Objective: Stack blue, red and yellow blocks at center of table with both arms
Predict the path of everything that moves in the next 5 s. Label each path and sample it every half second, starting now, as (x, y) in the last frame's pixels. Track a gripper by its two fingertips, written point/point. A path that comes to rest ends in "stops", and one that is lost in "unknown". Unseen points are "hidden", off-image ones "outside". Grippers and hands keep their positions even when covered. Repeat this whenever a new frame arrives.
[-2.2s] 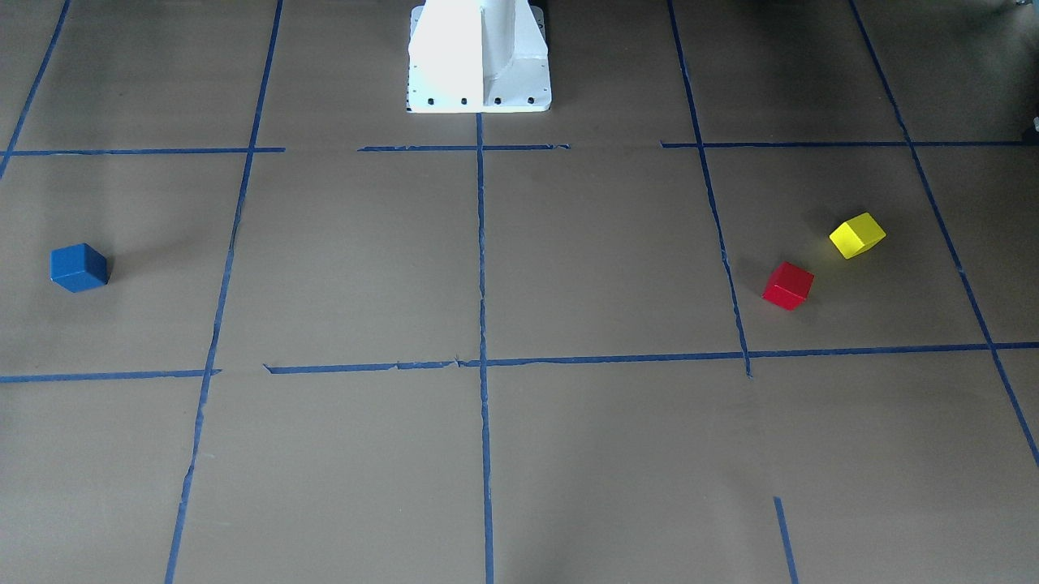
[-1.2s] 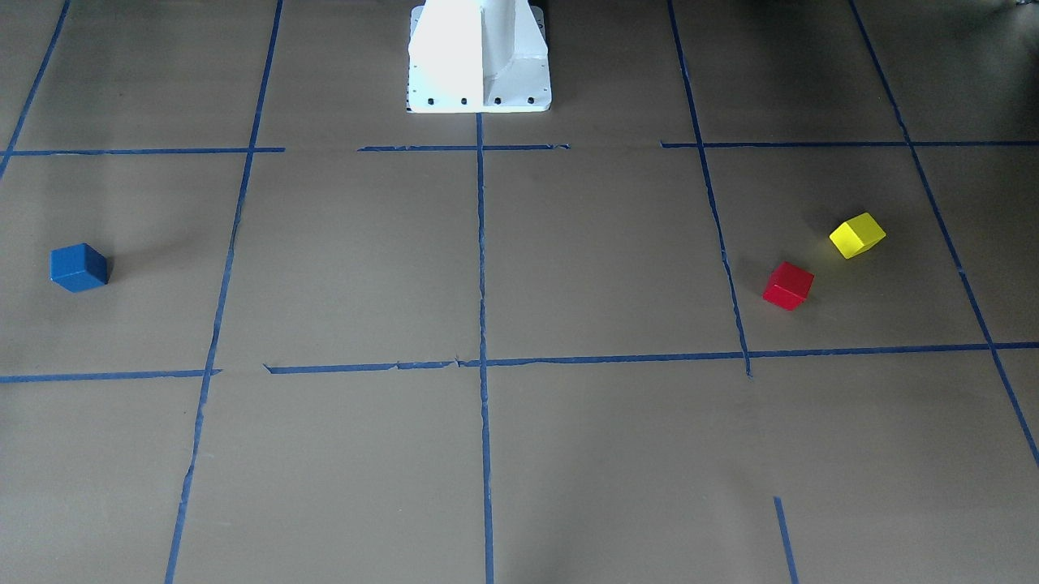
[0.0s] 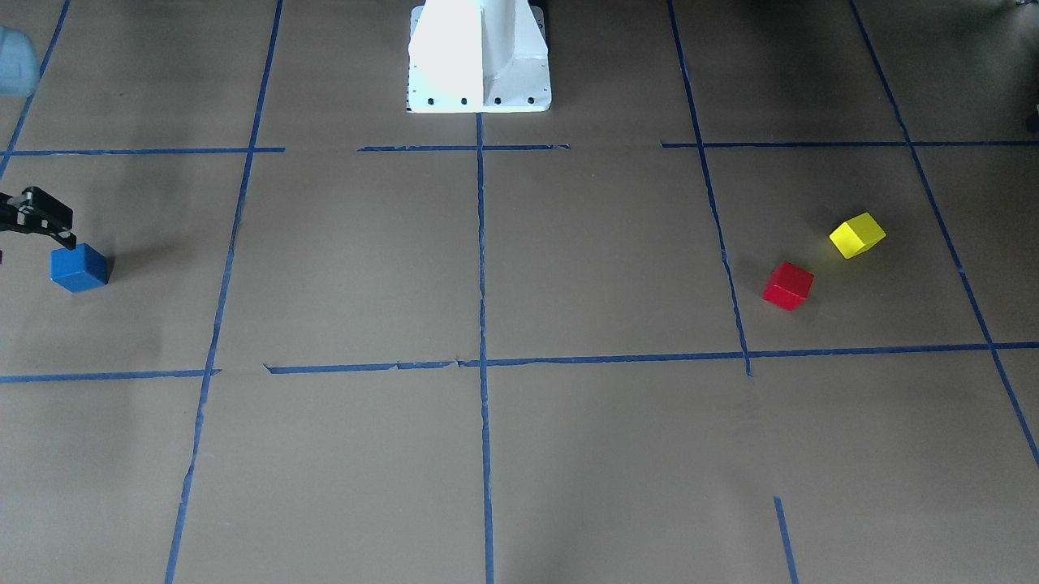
blue block: (80, 268) (80, 268) (80, 268) (111, 266) (228, 261) (342, 257) (446, 259) (467, 258) (474, 256) stops
robot's right gripper: (70, 242)/(2, 256) (89, 251)/(28, 263) (101, 252)/(45, 263) (103, 264)/(64, 272) (161, 268)/(125, 276) (371, 246)/(338, 247) (475, 255)/(442, 252) (491, 260)/(459, 257) (496, 256)/(464, 255) (500, 253)/(468, 254) (514, 251)/(458, 254)

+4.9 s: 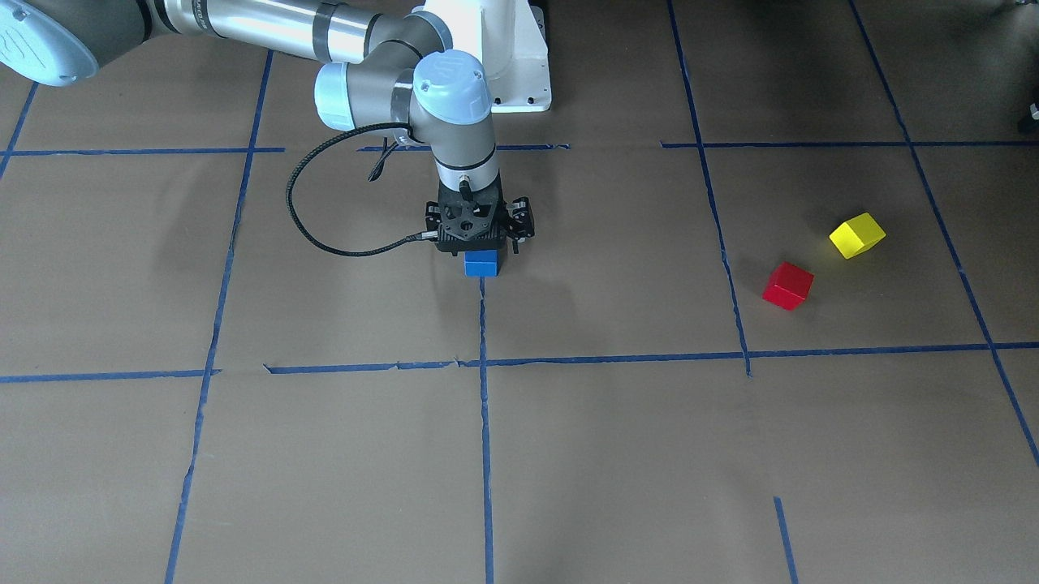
red block: (787, 286) (787, 286) (787, 286) (787, 286) (787, 286) (785, 285) (782, 284) (758, 281) (637, 265) (530, 251) (511, 244)
robot's left gripper: outside/(1023, 131) (1007, 173)/(949, 160) (876, 241)/(822, 219) (821, 282)/(773, 250) (827, 289)/(779, 258) (816, 290)/(766, 263) (799, 296)/(763, 276) (783, 295)/(752, 282) (685, 296)/(651, 289) (539, 248)/(504, 248) (496, 223)/(462, 222)
robot's right gripper: (514, 251)/(459, 254) (457, 238)/(396, 244) (358, 215)/(297, 226) (339, 214)/(279, 224) (338, 214)/(278, 224) (338, 215)/(278, 224) (337, 216)/(277, 224) (332, 211)/(271, 220) (267, 194)/(206, 200) (200, 190)/(136, 196) (182, 187)/(117, 193)

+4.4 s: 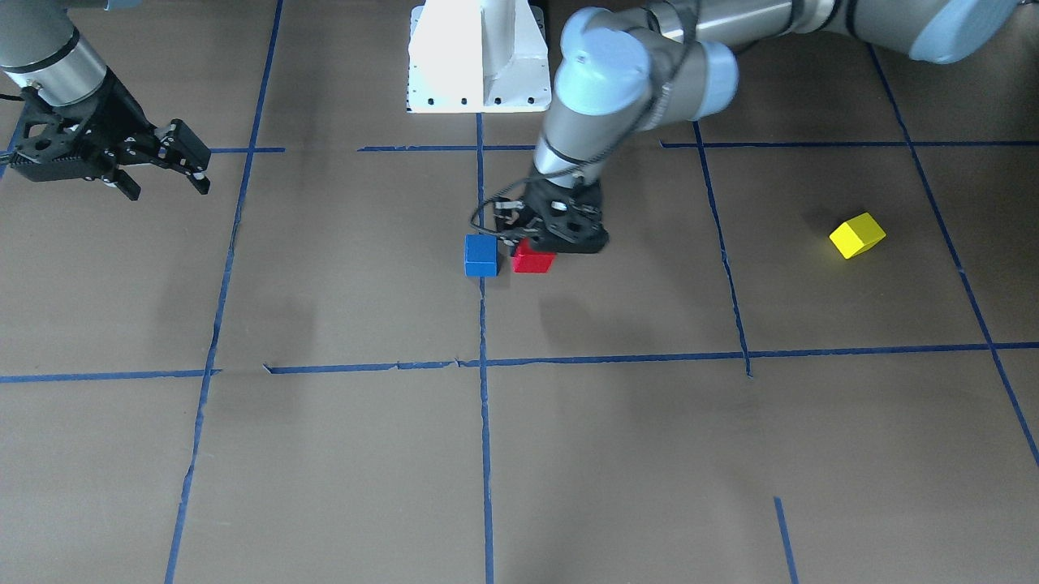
red block: (532, 251) (513, 245) (494, 238) (480, 234) stops
robot's left gripper: (553, 256)/(518, 254) (497, 223)/(462, 222) (497, 233)/(463, 231) (498, 237)/(464, 235) (497, 241)/(463, 239) (497, 242)/(464, 240) (495, 245)/(461, 243) (496, 245)/(462, 243) (497, 245)/(463, 243) (502, 243)/(457, 240) (503, 228)/(441, 221)
robot's right gripper: (207, 190)/(143, 196) (182, 187)/(117, 193) stops

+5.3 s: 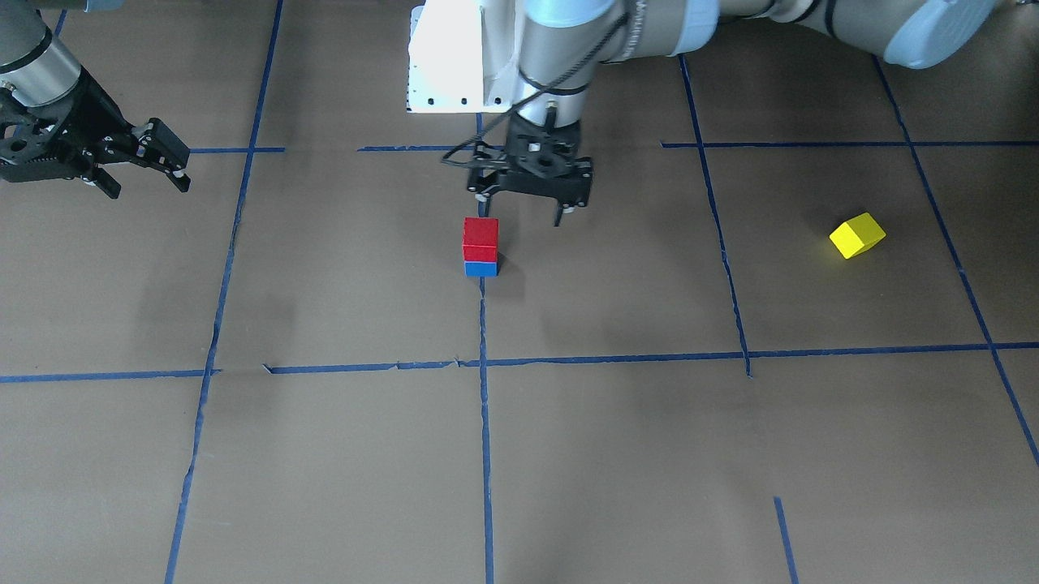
yellow block: (857, 235) (857, 235) (857, 235) (857, 235) (857, 235) (857, 235) (857, 235) (809, 238) (753, 242) (697, 246) (624, 238)
robot's left gripper: (549, 223)/(486, 214) (714, 225)/(653, 206) (883, 233)/(821, 211) (902, 219)/(848, 226) (903, 224)/(860, 240) (887, 217)/(848, 232) (885, 227)/(846, 243) (871, 235)/(841, 247) (844, 239)/(819, 247) (731, 256)/(701, 256) (579, 230)/(543, 227)
robot's right gripper: (186, 189)/(122, 195) (179, 187)/(115, 193) (178, 186)/(114, 192) (179, 184)/(115, 190) (181, 179)/(117, 186) (183, 173)/(118, 181) (184, 169)/(119, 178) (184, 167)/(119, 176) (179, 168)/(113, 177) (132, 182)/(62, 190) (52, 195)/outside

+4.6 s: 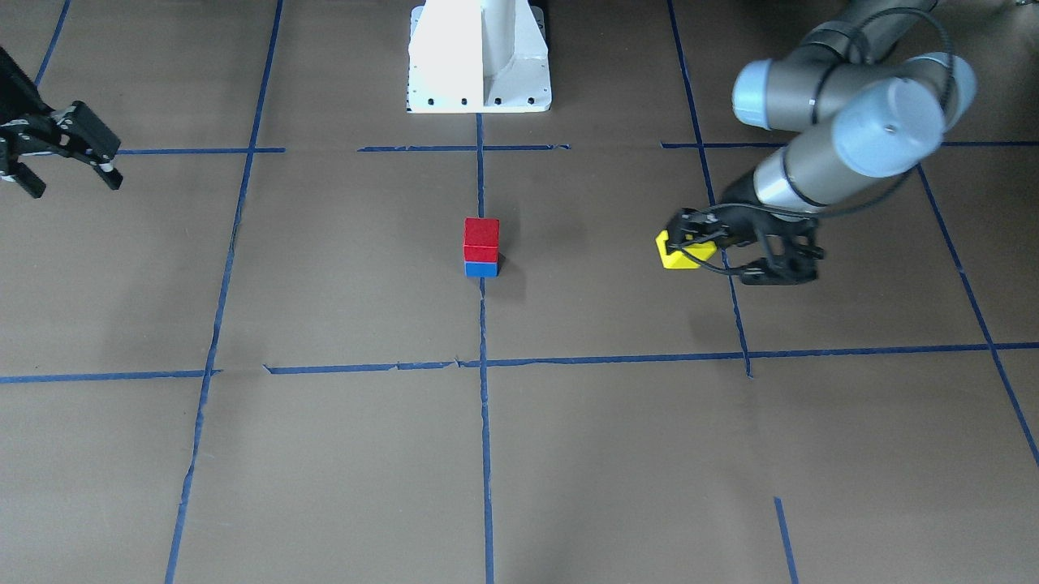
yellow block: (685, 247) (608, 235) (530, 224) (475, 216) (478, 219) stops
robot's left gripper: (698, 251)/(666, 250) (554, 229)/(517, 225) (493, 224)/(456, 222) (491, 225)/(455, 224) (496, 230)/(460, 230) (500, 231)/(464, 231) (498, 230)/(462, 229) (505, 229)/(458, 228) (506, 221)/(444, 219) (580, 195)/(515, 188) (745, 174)/(679, 159)
robot's right gripper: (115, 186)/(44, 194) (40, 195)/outside (20, 194)/outside (22, 192)/outside (23, 192)/outside (23, 194)/outside (23, 194)/outside (24, 195)/outside (24, 196)/outside (12, 200)/outside outside

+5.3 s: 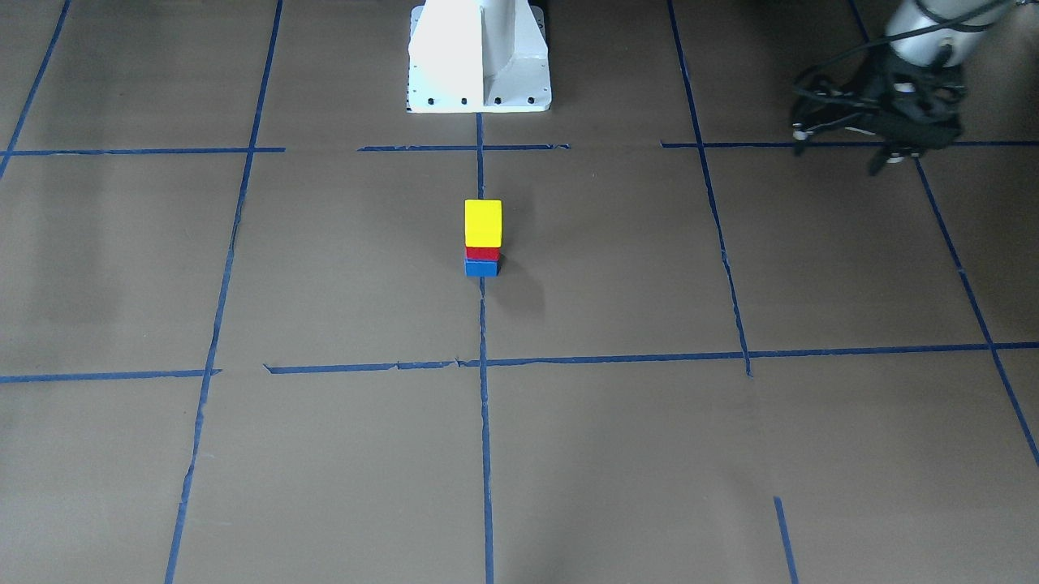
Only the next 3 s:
robot's left gripper: (861, 172)/(792, 154) outside/(1007, 147) outside stops

